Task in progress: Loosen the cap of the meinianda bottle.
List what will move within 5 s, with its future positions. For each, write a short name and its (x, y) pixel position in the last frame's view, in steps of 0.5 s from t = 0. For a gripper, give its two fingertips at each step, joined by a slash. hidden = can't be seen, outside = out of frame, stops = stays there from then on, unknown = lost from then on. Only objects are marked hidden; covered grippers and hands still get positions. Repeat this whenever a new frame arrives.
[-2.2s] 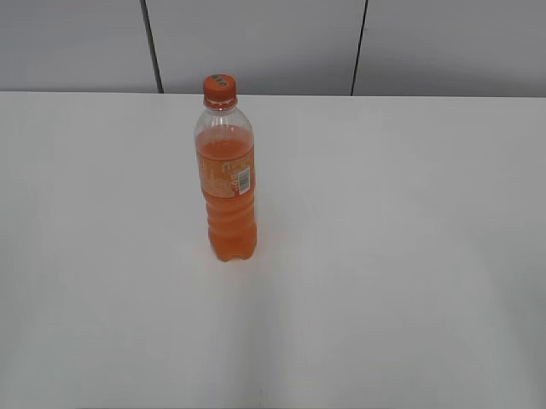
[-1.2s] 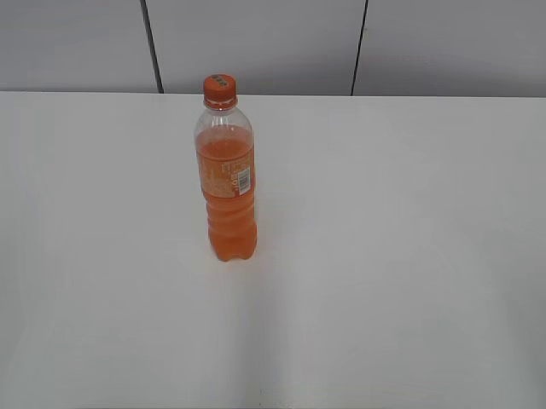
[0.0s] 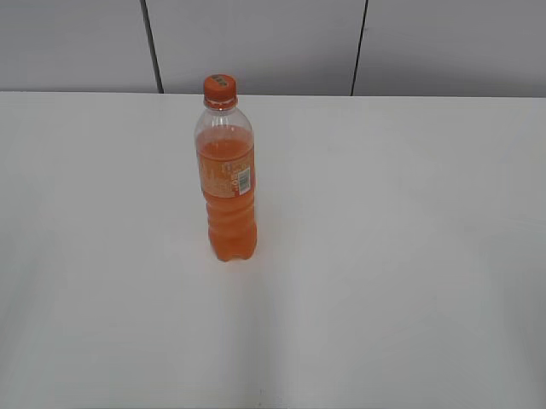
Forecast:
robot's left gripper: outside outside outside outside outside/(7, 64) (27, 92)/(63, 103) (112, 137)/(138, 153) (143, 161)/(172, 189) (192, 170)/(212, 202) (236, 170)/(254, 202) (236, 179)/(249, 201)

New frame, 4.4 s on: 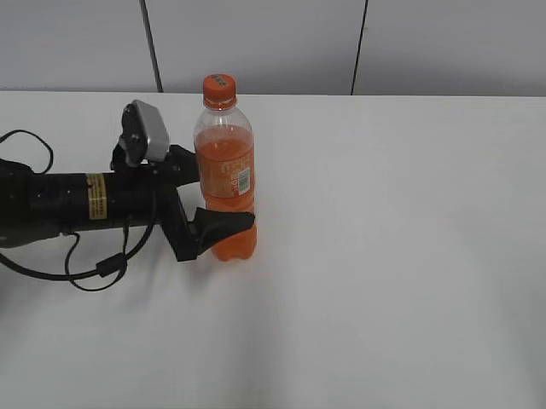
robot's right gripper: outside outside outside outside outside (471, 15)/(513, 18) (286, 35)/(328, 29) (199, 64)/(241, 51) (203, 93)/(243, 78) (208, 98)/(231, 88) (220, 102)/(219, 80)

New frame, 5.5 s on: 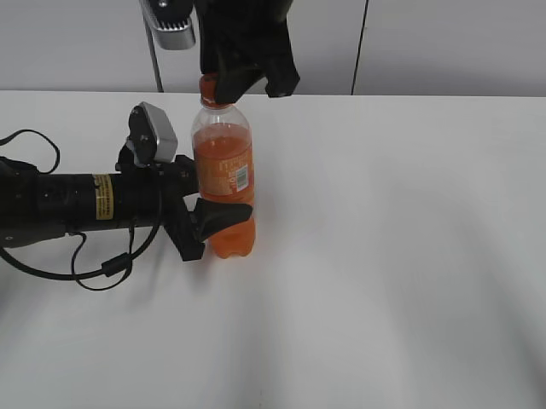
robot's right gripper: (224, 100)/(212, 77) (225, 97)/(208, 76) (224, 96)/(202, 78) (224, 95)/(201, 79) (214, 113)/(184, 72) (168, 32)/(206, 5) (176, 21)/(232, 17) (187, 75)/(233, 67) (192, 88)/(230, 80) (202, 88)/(226, 82) (215, 96)/(210, 74)

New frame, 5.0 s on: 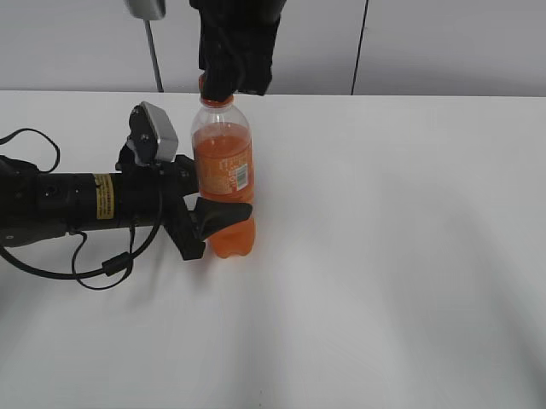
orange bottle cap: (215, 84) (217, 83) (216, 83) (216, 83) (216, 83) (216, 82) (214, 77) (209, 67) hidden hidden hidden
robot's right gripper: (215, 96)/(210, 74) (199, 98)/(189, 76) (182, 71)/(193, 54) (181, 68)/(226, 54) (190, 90)/(232, 76) (202, 87)/(223, 78) (213, 95)/(207, 72) (204, 41)/(202, 16) outside outside (519, 98)/(540, 98)

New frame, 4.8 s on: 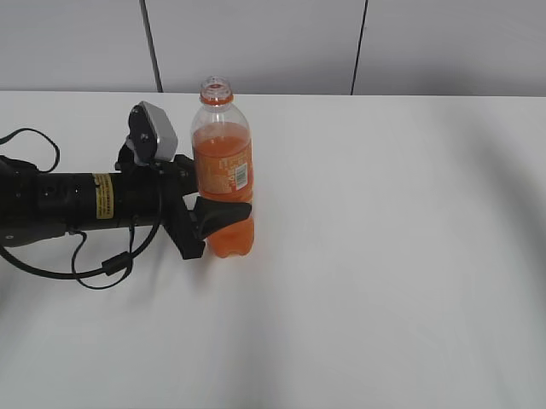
orange bottle cap: hidden (506, 174) (492, 216) (481, 222) (477, 225) stops
robot's left gripper: (235, 180)/(248, 200) (235, 180)/(248, 200) (235, 180)/(248, 200) (235, 180)/(248, 200) (231, 181)/(250, 213) (210, 175)/(224, 209) (184, 206)/(191, 241) (151, 212)/(158, 243) (84, 113)/(106, 143) outside outside
robot's right gripper: outside (492, 172)/(513, 173) (480, 216)/(499, 215) (469, 219)/(505, 218) (465, 227)/(507, 227) (474, 198)/(518, 198) (482, 175)/(528, 174) (491, 155)/(539, 154) (522, 107)/outside (536, 55)/outside (543, 87)/outside

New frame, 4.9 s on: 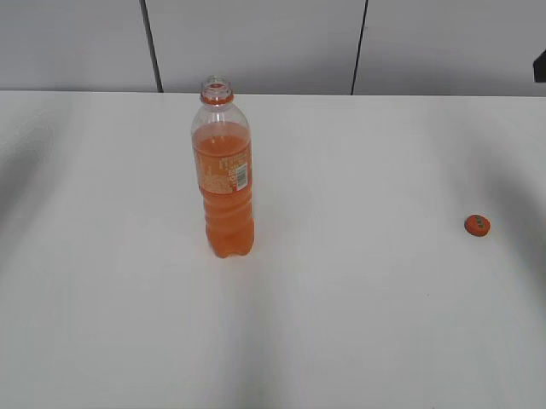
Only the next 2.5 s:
robot's right gripper: (539, 77)/outside outside outside outside outside outside

